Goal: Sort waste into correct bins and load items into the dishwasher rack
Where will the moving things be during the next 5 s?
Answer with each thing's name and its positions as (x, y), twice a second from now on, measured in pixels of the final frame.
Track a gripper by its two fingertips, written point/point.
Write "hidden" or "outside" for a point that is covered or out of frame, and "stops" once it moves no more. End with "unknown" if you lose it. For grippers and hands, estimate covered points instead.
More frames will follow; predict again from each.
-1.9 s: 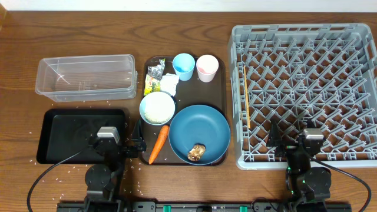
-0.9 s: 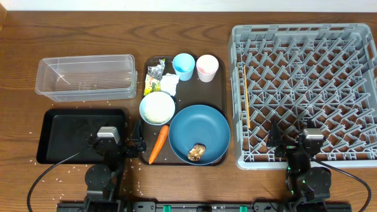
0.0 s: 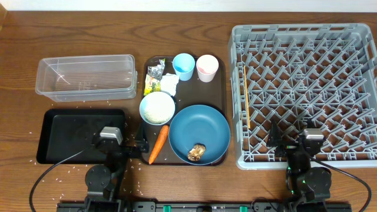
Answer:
light blue cup: (184, 67) (184, 67) (184, 67) (184, 67) (184, 67) (184, 67) (184, 70) (185, 71) (186, 71) (186, 74) (188, 76)
robot's left gripper: (113, 119)/(143, 121) (124, 116)/(152, 125) (123, 101)/(151, 101) (129, 79)/(157, 73) (151, 56)/(178, 53) (166, 61)/(185, 60) (173, 69)/(178, 69) (173, 72)/(176, 72) (175, 68)/(179, 68) (180, 75)/(180, 75) (174, 73)/(175, 73)
robot's right gripper: (273, 120)/(306, 119) (262, 123)/(289, 119) (262, 118)/(291, 117) (248, 107)/(275, 103) (248, 108)/(275, 104) (248, 113)/(275, 110) (248, 113)/(275, 110) (248, 113)/(275, 110) (248, 113)/(275, 110) (248, 113)/(275, 110) (247, 107)/(274, 103)

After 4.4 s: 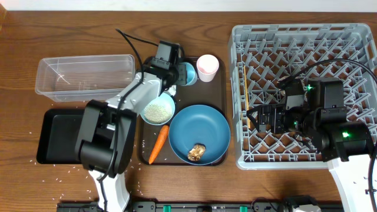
light blue cup: (186, 74) (188, 76) (191, 81) (197, 92) (200, 99) (204, 97) (208, 94) (275, 79) (355, 107) (350, 127) (338, 129)
robot's left gripper: (178, 74)/(180, 74) (176, 74)/(177, 74) (189, 74)/(190, 74) (199, 84)/(200, 85) (201, 91)/(201, 92) (201, 92)/(202, 93) (182, 68)/(191, 84) (155, 57)/(168, 68) (156, 58)/(168, 68) (156, 59)/(168, 69) (157, 56)/(171, 62)
robot's right gripper: (248, 113)/(275, 110) (248, 109)/(275, 106) (238, 89)/(258, 81) (227, 123)/(224, 88) (211, 130)/(208, 89) (204, 116)/(204, 93) (213, 106)/(215, 87) (280, 81)/(291, 81) (353, 109)/(366, 122) (352, 122)/(362, 136) (338, 110)/(354, 136)

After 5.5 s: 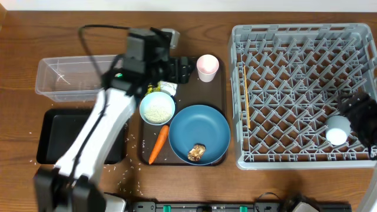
pink cup: (207, 68) (207, 68) (199, 76) (200, 77) (201, 68) (198, 76) (194, 84) (196, 89) (219, 81) (254, 78) (336, 92)
robot's left gripper: (174, 59)/(195, 63) (187, 60)/(205, 63) (186, 74)/(198, 76) (194, 74)/(195, 74) (192, 62)/(192, 62) (183, 76)/(183, 76) (192, 85)/(192, 86) (191, 84)/(191, 85) (191, 74)/(190, 88) (171, 59)/(172, 72) (171, 59)/(172, 72)
robot's right gripper: (340, 98)/(354, 119) (333, 104)/(350, 126) (332, 106)/(350, 128) (331, 106)/(350, 129) (313, 102)/(332, 115) (265, 109)/(274, 90) (221, 122)/(225, 88) (197, 104)/(199, 75) (201, 102)/(203, 82) (259, 87)/(271, 80) (330, 98)/(347, 106)

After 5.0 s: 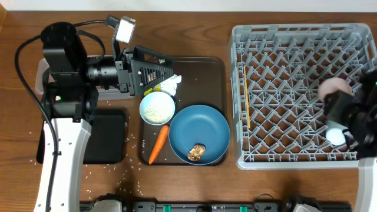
pink cup: (336, 92) hidden (372, 133) (371, 135) (370, 136) hidden hidden hidden hidden hidden hidden
yellow and silver wrapper: (154, 78) (154, 78) (154, 78) (154, 78) (154, 78) (154, 78) (154, 78) hidden hidden hidden (94, 82)
robot's left gripper: (171, 59)/(172, 72) (171, 59)/(172, 72) (171, 59)/(172, 72) (171, 59)/(172, 72) (165, 68)/(174, 69) (143, 74)/(168, 75) (153, 65)/(172, 66) (164, 71)/(168, 71) (154, 61)/(155, 61) (98, 61)/(116, 54) (148, 64)/(168, 64)
robot's right gripper: (330, 98)/(347, 106) (376, 112)/outside outside (372, 107)/outside (348, 78)/(365, 97) (296, 91)/(320, 98) (292, 97)/(316, 105) stops

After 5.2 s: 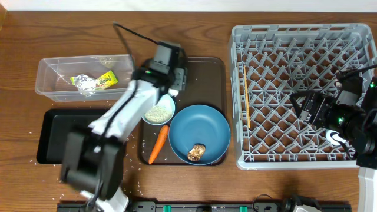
crumpled white napkin: (171, 85) hidden hidden (114, 80) hidden (112, 81) stops
orange carrot: (159, 144) (159, 144) (159, 144) (159, 144) (159, 144) (159, 144) (159, 144) (159, 144) (158, 144) (151, 145) (119, 140)
robot's left gripper: (164, 73)/(182, 76) (171, 82)/(181, 85) (173, 73)/(176, 74) (118, 60)/(121, 60) (117, 76)/(139, 74) (133, 105)/(156, 104) (143, 134)/(161, 134) (152, 145)/(168, 146) (154, 145)/(164, 145) (151, 148)/(155, 149) (117, 140)/(122, 138)

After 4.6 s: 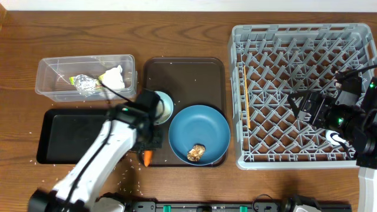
orange carrot: (150, 145) (111, 139) (100, 141) (103, 143) (99, 149) (99, 149) (99, 149) (99, 149) (99, 149) hidden (98, 150)
blue plate: (199, 135) (199, 135) (199, 135) (199, 135) (199, 135) (199, 135) (197, 136) (193, 148) (174, 144) (103, 128) (77, 131)
brown food scrap: (196, 153) (196, 153) (196, 153) (196, 153) (196, 153) (195, 153) (193, 154) (185, 164) (181, 162) (119, 138) (94, 141)
robot's left gripper: (148, 145)/(153, 145) (108, 137)/(112, 134) (91, 145)/(99, 131) (105, 119)/(121, 107) (152, 124)/(169, 128) (161, 142)/(175, 145) (167, 140)/(174, 142) (166, 142)/(167, 142) (142, 139)/(142, 139) (71, 141)/(72, 141) (45, 138)/(45, 138)

